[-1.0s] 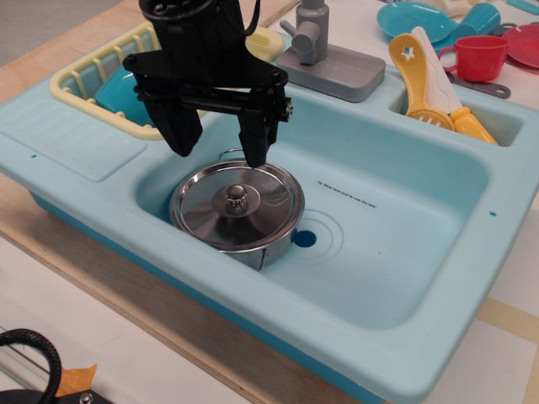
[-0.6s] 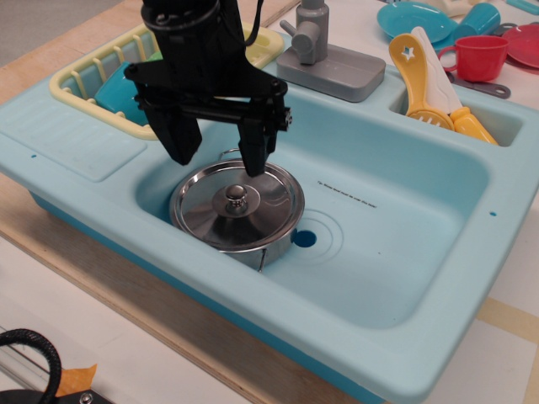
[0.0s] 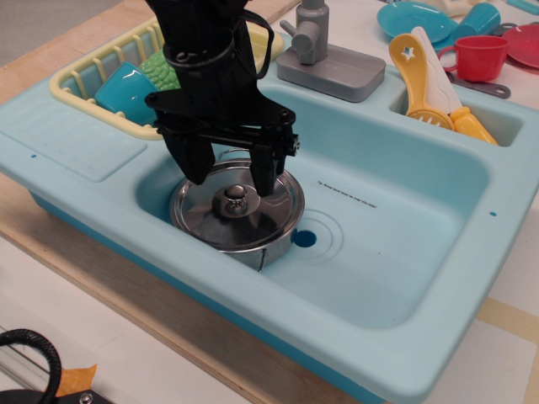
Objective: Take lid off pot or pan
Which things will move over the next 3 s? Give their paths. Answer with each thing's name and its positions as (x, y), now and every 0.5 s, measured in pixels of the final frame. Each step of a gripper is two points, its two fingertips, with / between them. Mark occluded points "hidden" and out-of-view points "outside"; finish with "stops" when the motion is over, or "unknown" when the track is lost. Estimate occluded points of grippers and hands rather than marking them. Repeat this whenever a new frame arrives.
steel pot lid: (237, 205) (239, 205) (237, 206) (236, 203) (278, 183) (341, 194) (356, 201)
black robot gripper: (197, 183)/(264, 195) (213, 199)/(261, 207) (220, 207)/(249, 210) (222, 201)/(247, 204) (265, 183)/(291, 186) (326, 193)/(353, 196) (342, 200)/(368, 204)

